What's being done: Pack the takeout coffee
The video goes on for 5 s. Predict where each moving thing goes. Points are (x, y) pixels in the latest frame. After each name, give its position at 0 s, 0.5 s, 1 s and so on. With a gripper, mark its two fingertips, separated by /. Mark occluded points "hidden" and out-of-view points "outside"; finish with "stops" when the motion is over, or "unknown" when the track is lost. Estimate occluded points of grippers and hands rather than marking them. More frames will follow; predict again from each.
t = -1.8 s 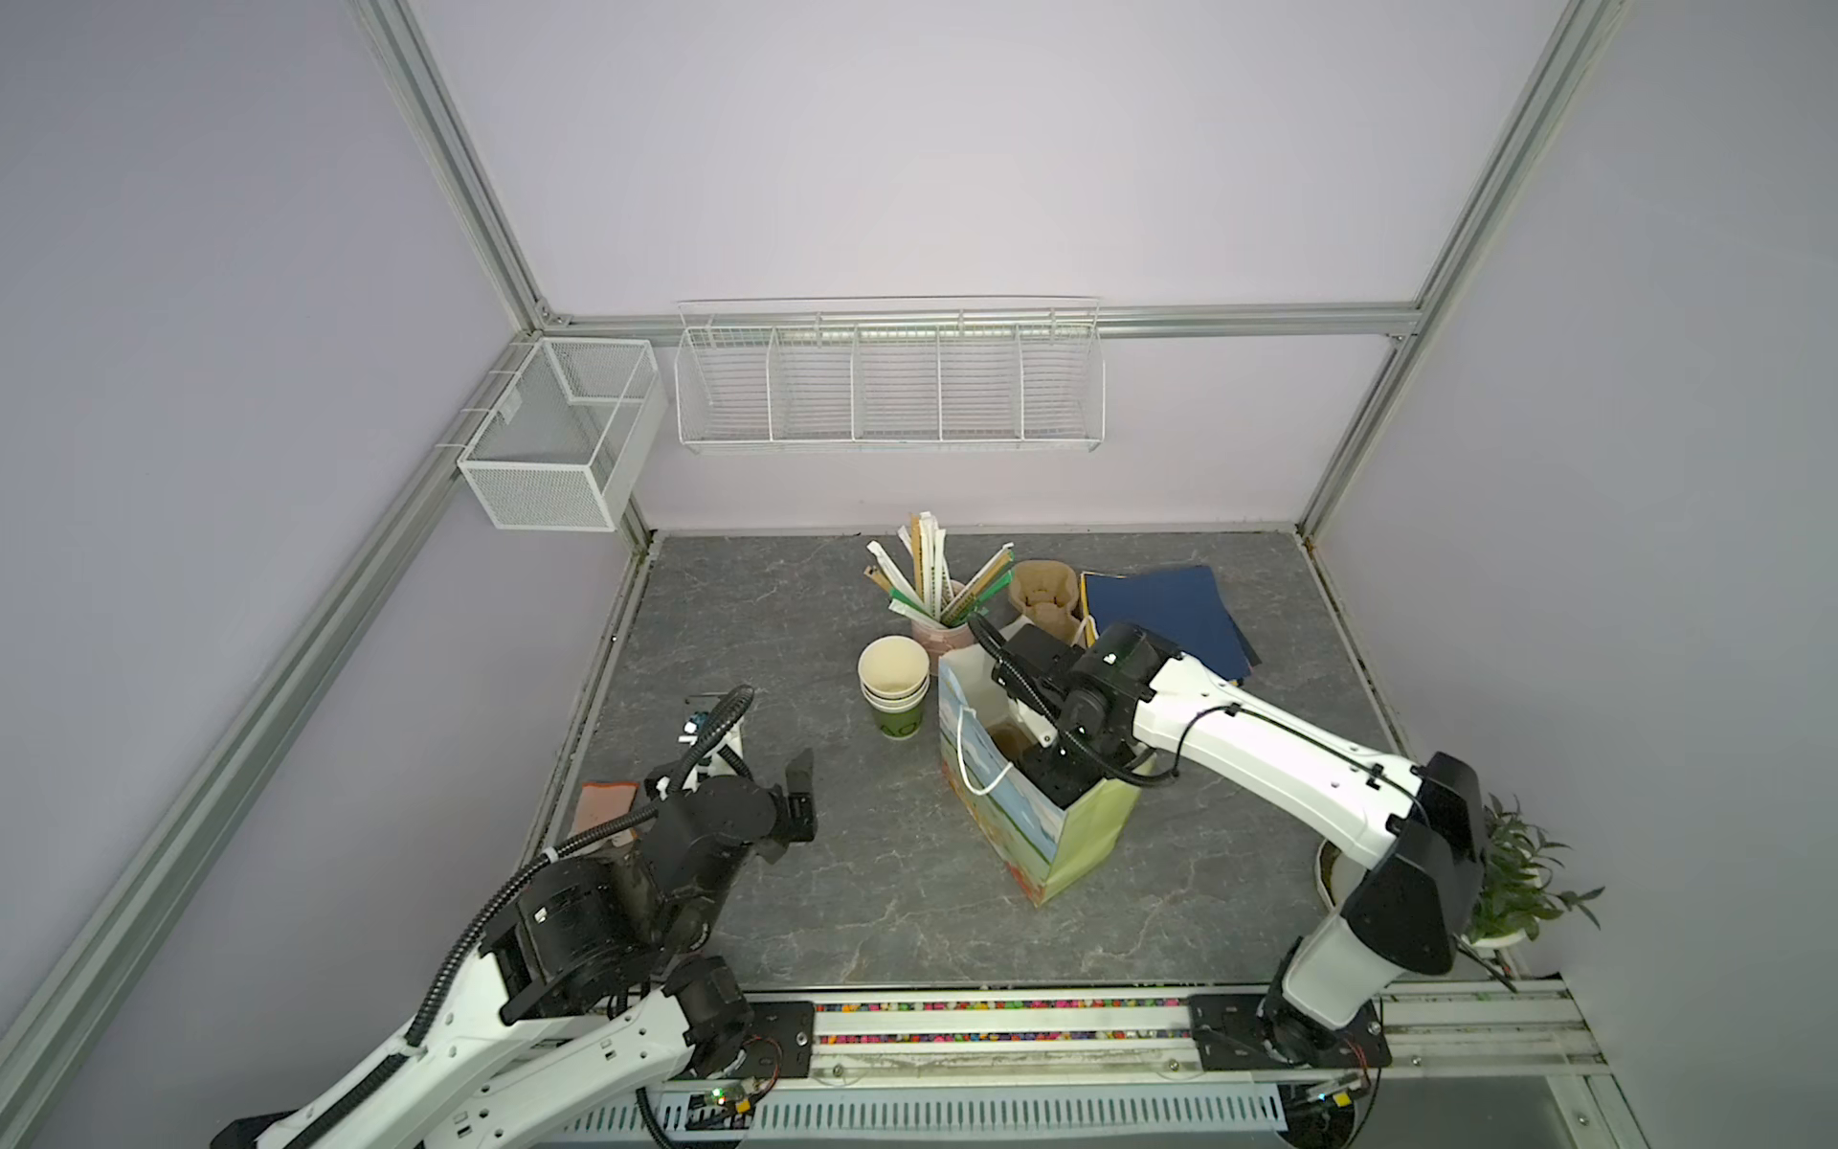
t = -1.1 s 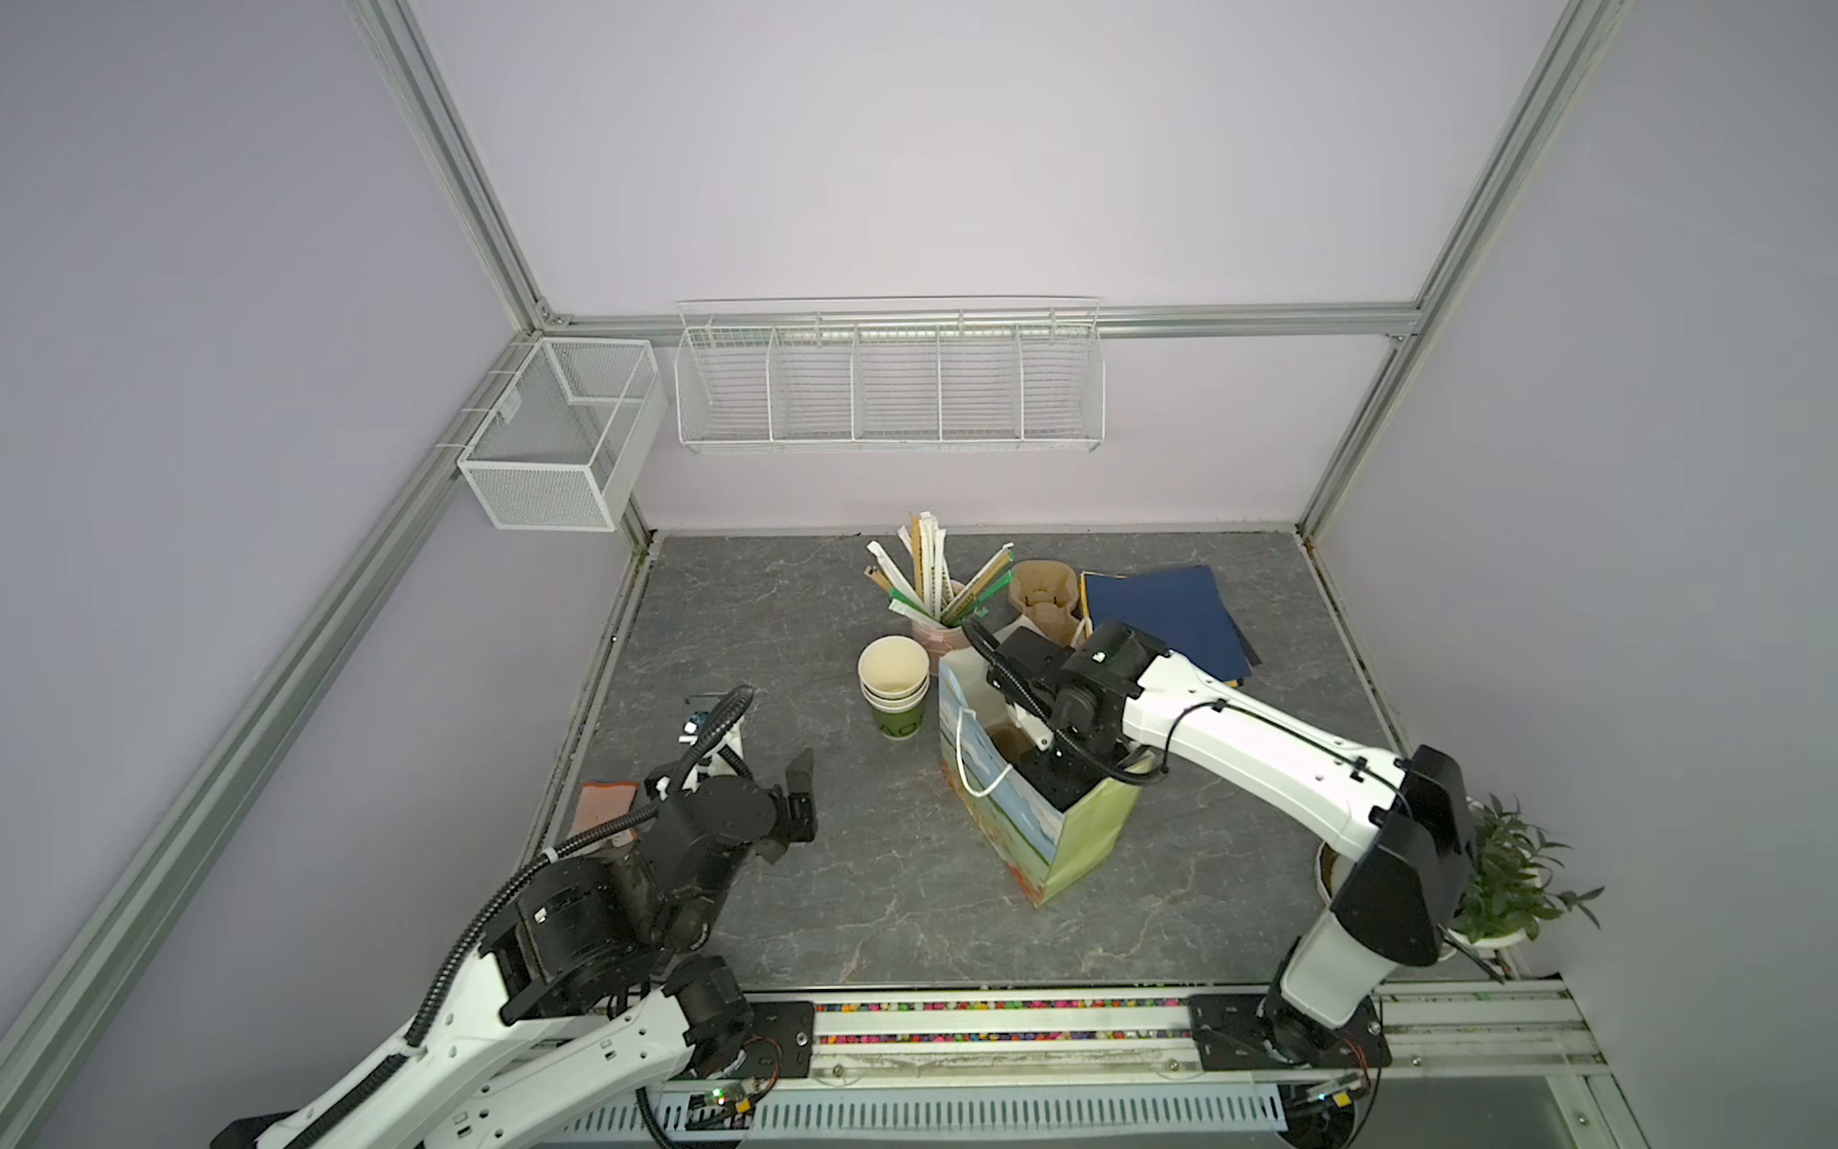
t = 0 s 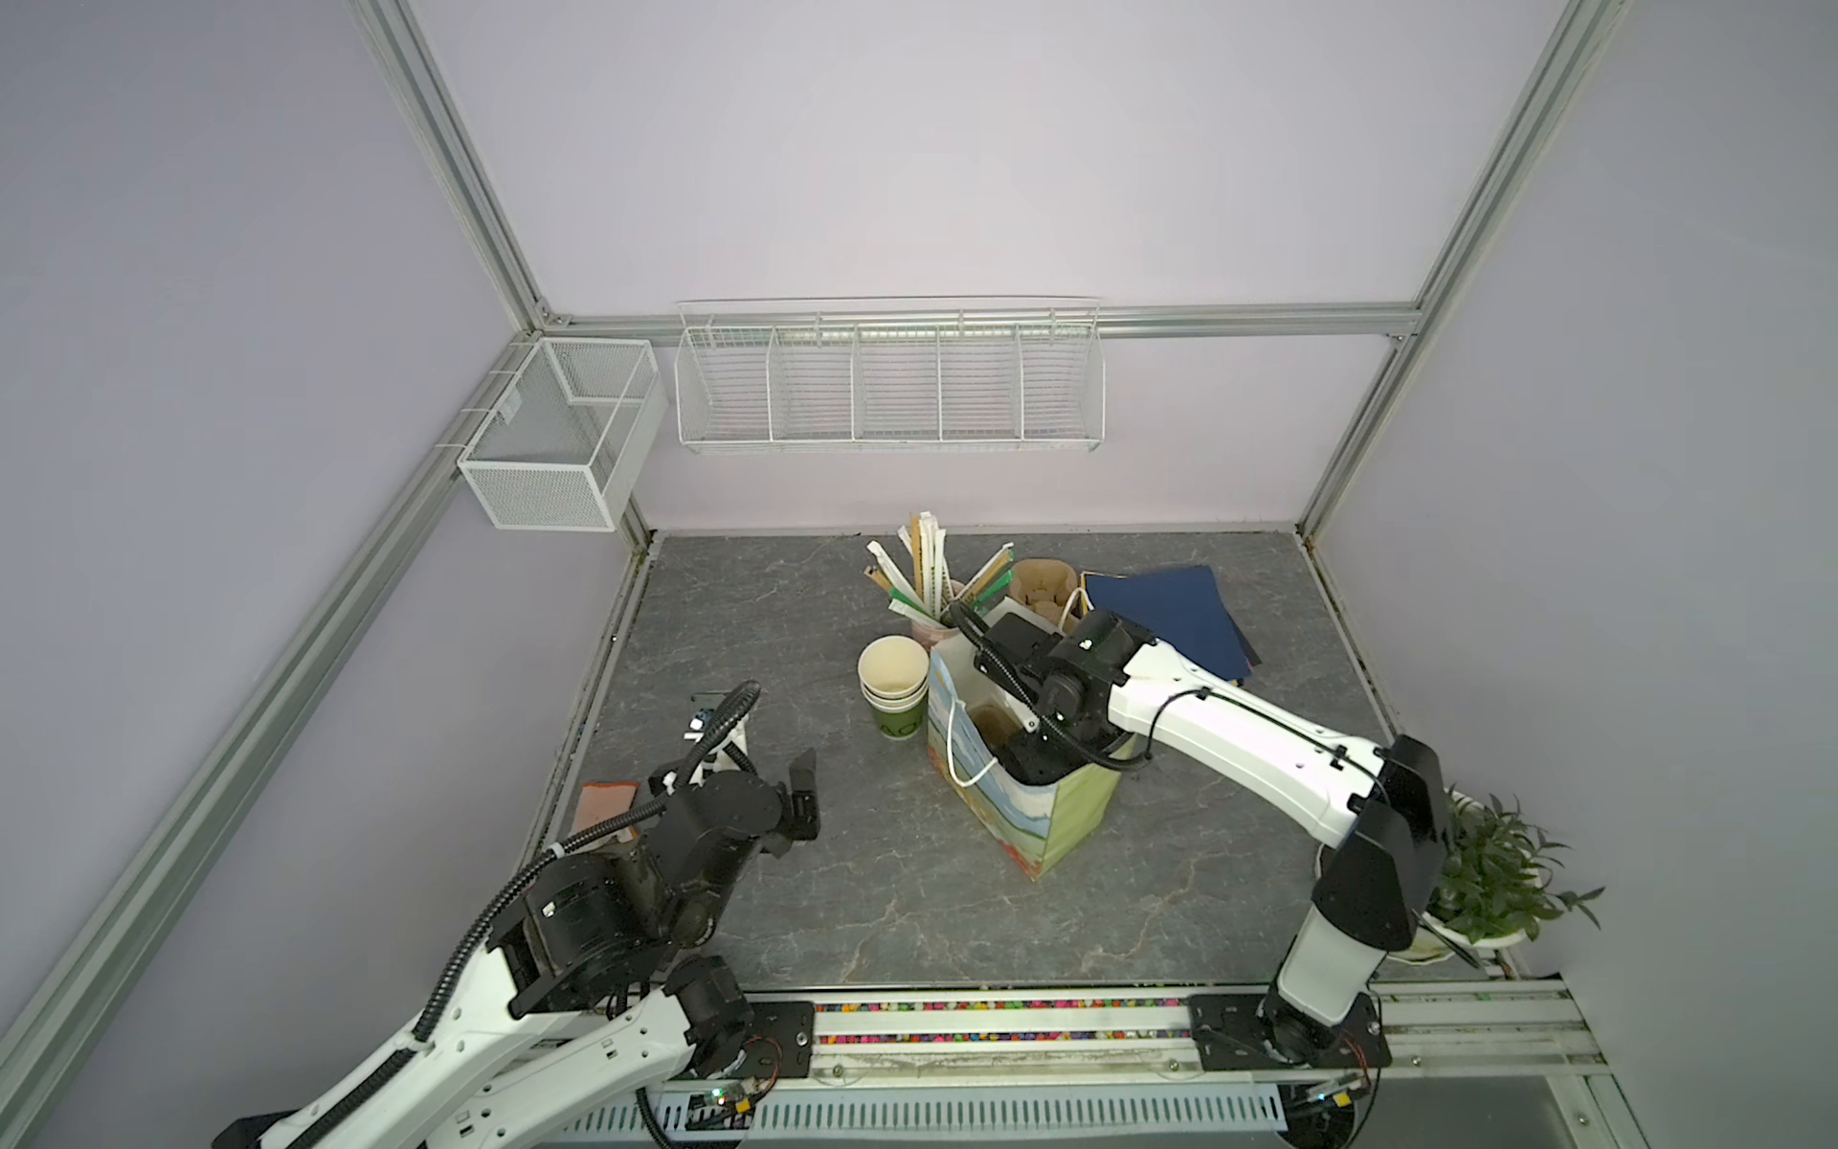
green wrapped straw: (913, 609) (913, 609) (913, 609) (913, 609) hidden (913, 609) (913, 609) (913, 609) (916, 583) (879, 471) (1011, 592)
robot's left gripper: (717, 756)/(811, 756) (721, 756)/(815, 757) (728, 757)/(821, 760) (743, 749)/(834, 751) (827, 607)/(899, 601) (878, 564)/(911, 562) (888, 589)/(911, 588) (897, 586)/(901, 585) (893, 544)/(896, 544) (851, 457)/(855, 457) (982, 567)/(986, 568)
robot's right gripper: (1021, 795)/(1084, 759) (1020, 780)/(1084, 743) (1015, 747)/(1075, 711) (1024, 667)/(1089, 632) (1127, 691)/(1197, 656) (1170, 727)/(1237, 691) (1168, 740)/(1234, 704) (1163, 747)/(1228, 712) (1157, 746)/(1222, 712) (1159, 692)/(1233, 679) (1201, 610)/(1263, 639)

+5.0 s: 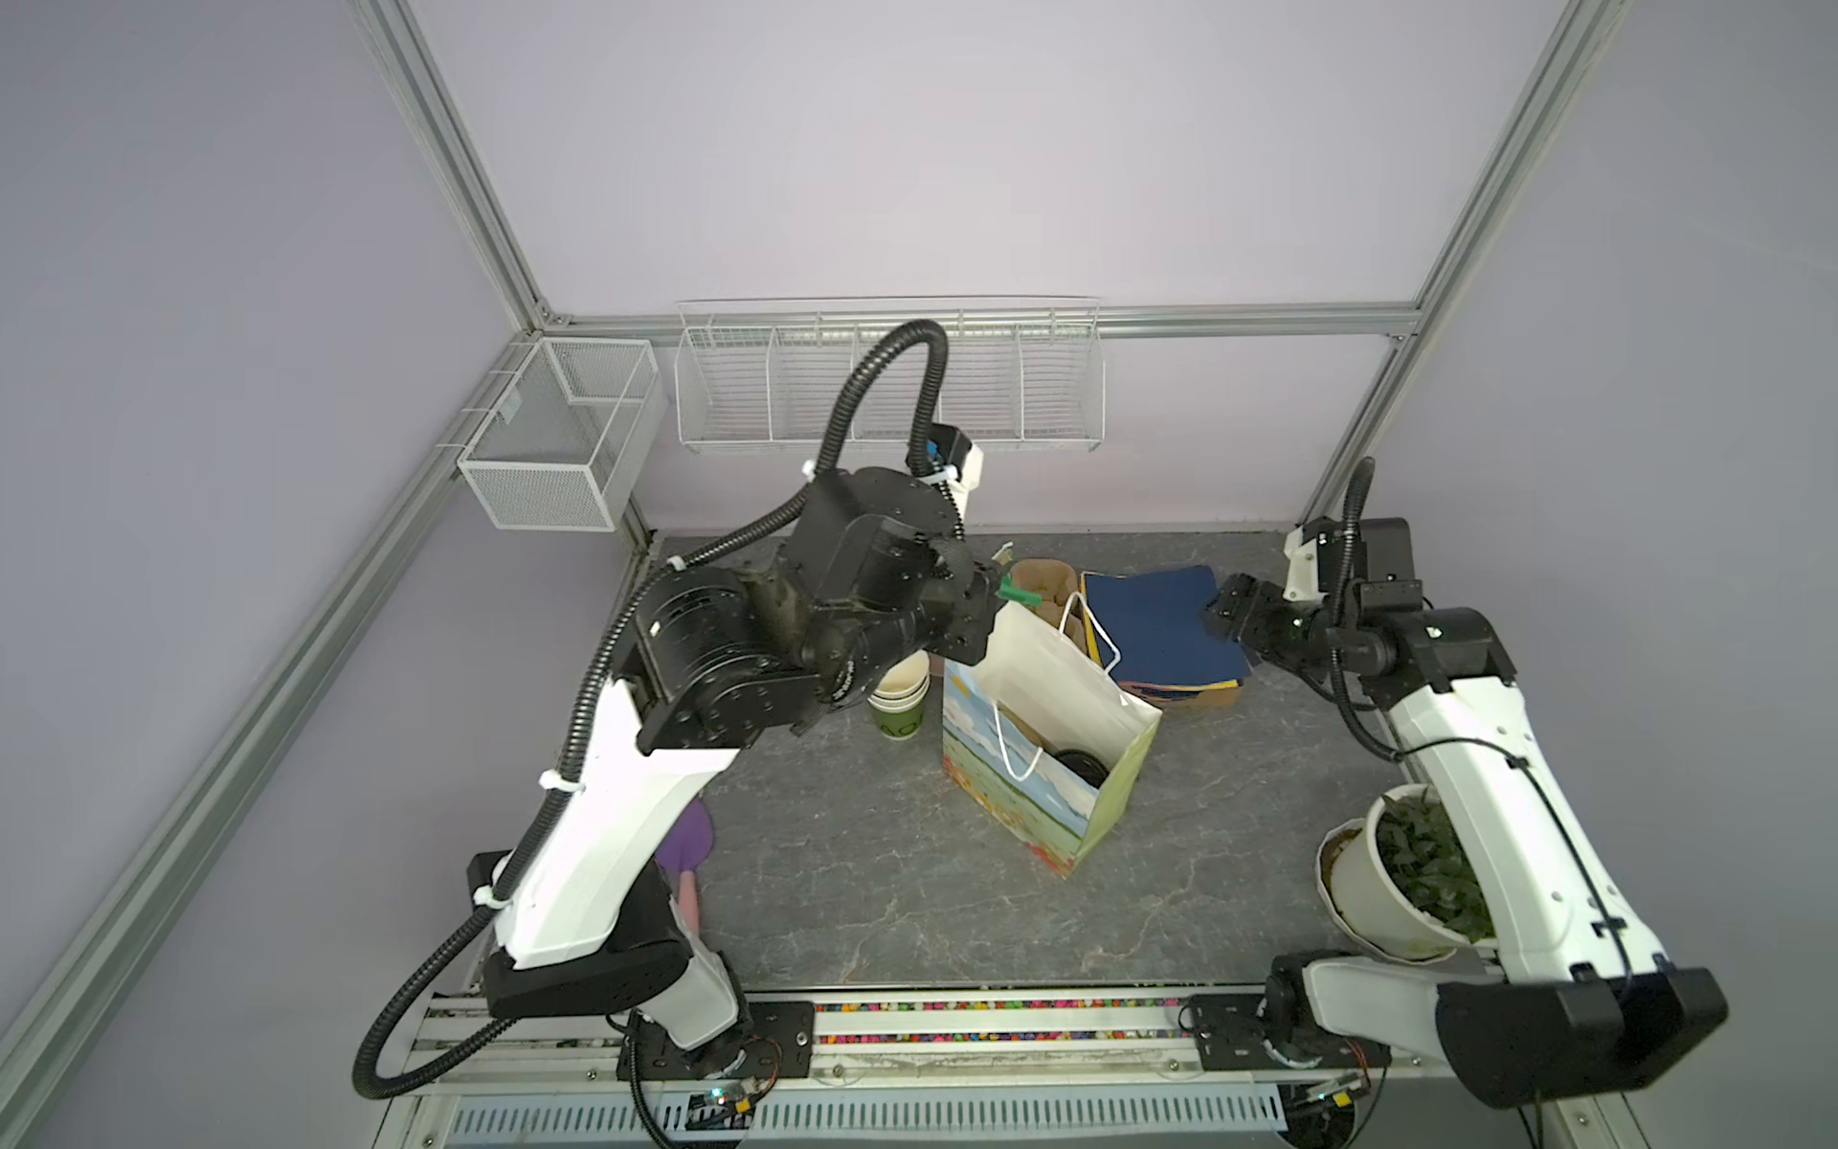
dark blue napkin: (1166, 623) (1166, 623) (1166, 624) (1165, 625) (1163, 622) (1163, 618) (1163, 605) (1189, 563) (1105, 620) (1039, 659) (1034, 664)
robot's left gripper: (981, 567)/(986, 568) (996, 620)/(999, 622) (991, 663)/(1021, 677) (878, 634)/(945, 655) (787, 697)/(858, 711) (784, 706)/(857, 720) (784, 710)/(860, 726) (772, 719)/(851, 731) (745, 708)/(827, 709) stops
robot's right gripper: (1201, 610)/(1263, 639) (1167, 607)/(1224, 641) (1137, 608)/(1195, 634) (1143, 631)/(1174, 642) (1149, 637)/(1163, 643) (1154, 629)/(1164, 633) (1166, 620)/(1168, 620) (1202, 581)/(1204, 583) (1194, 580)/(1196, 580) (1054, 682)/(1057, 681) (1065, 687)/(1068, 685)

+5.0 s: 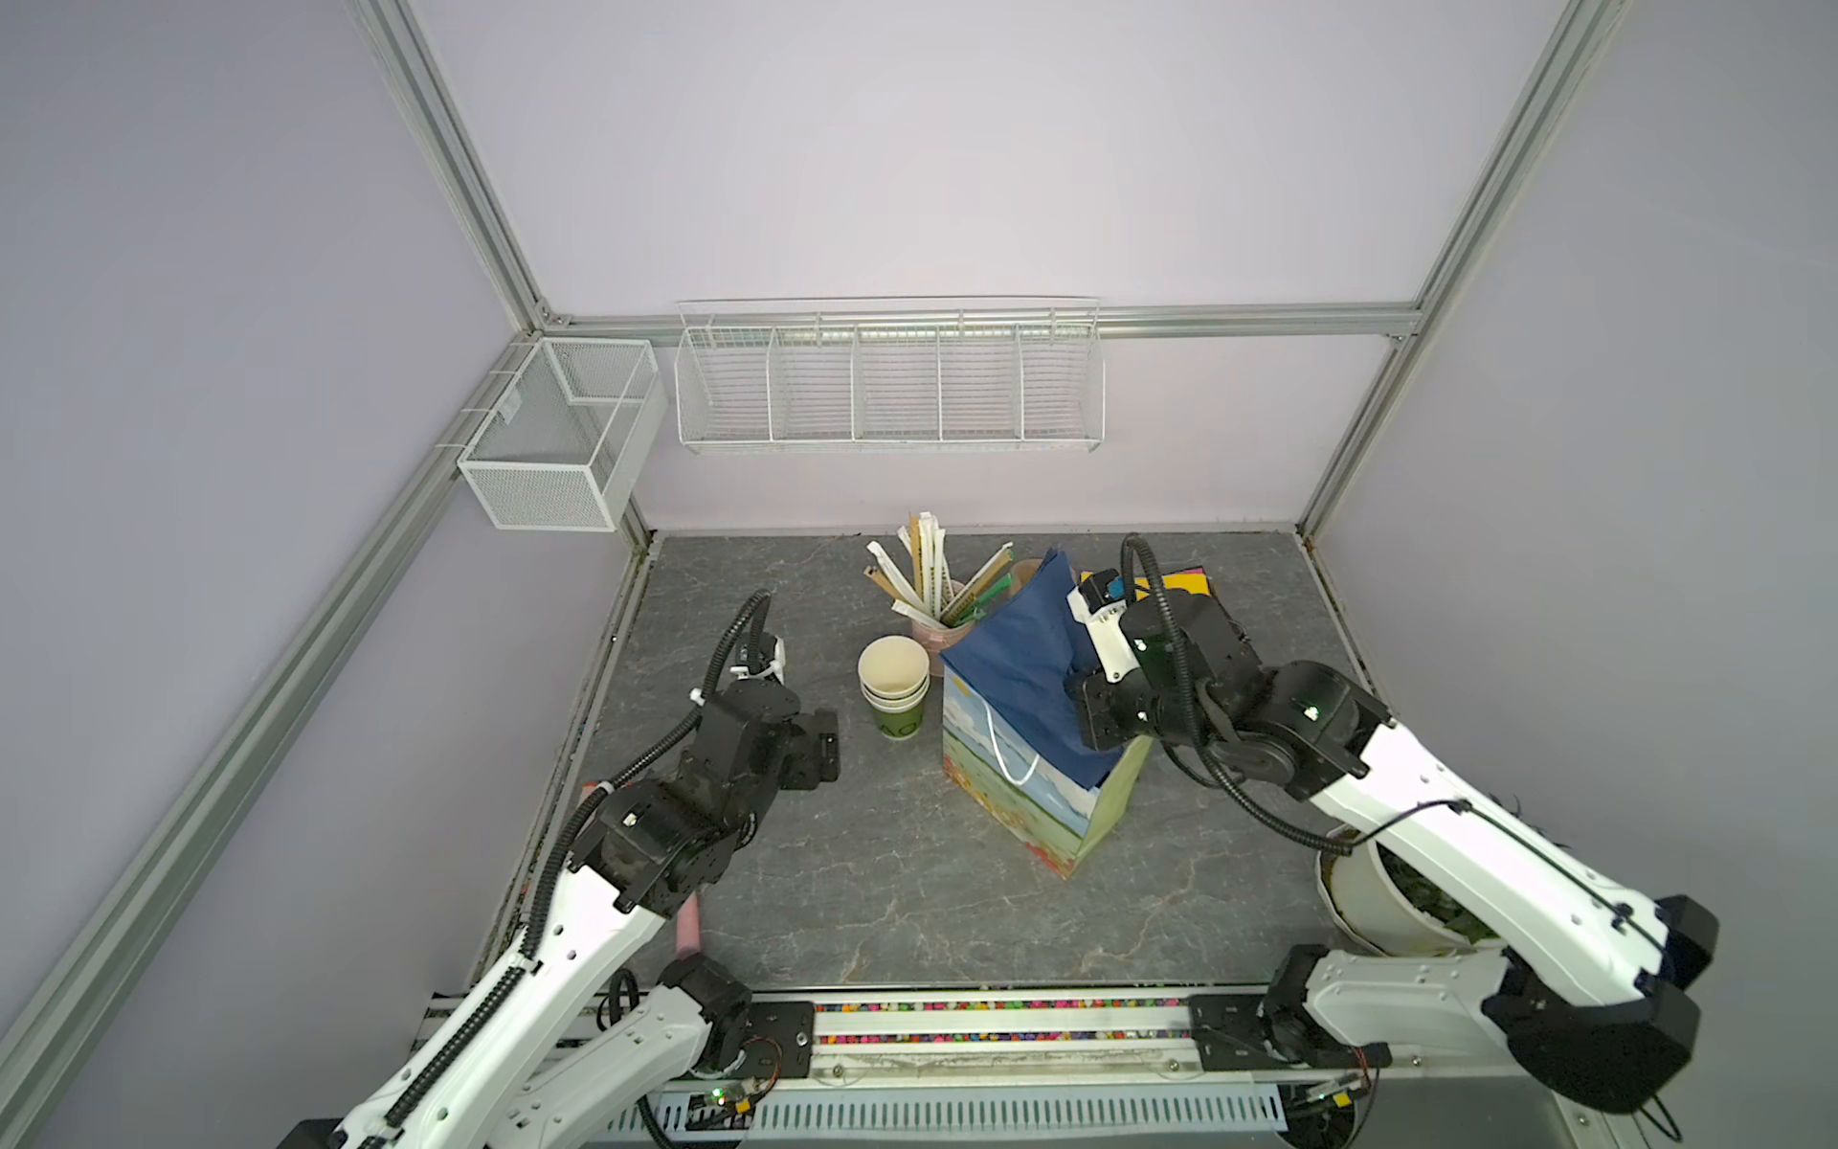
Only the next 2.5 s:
dark blue napkin: (1034, 664) (1051, 694) (1060, 710) stops
robot's left gripper: (750, 715)/(829, 716) (754, 716)/(834, 717) (747, 716)/(835, 715) (680, 726)/(768, 701) (661, 737)/(738, 706) (670, 711)/(741, 687)
robot's right gripper: (1065, 687)/(1068, 685) (1048, 715)/(1074, 706) (1058, 651)/(1126, 622) (1257, 670)/(1342, 677) (1230, 704)/(1300, 712) (1211, 691)/(1273, 698)

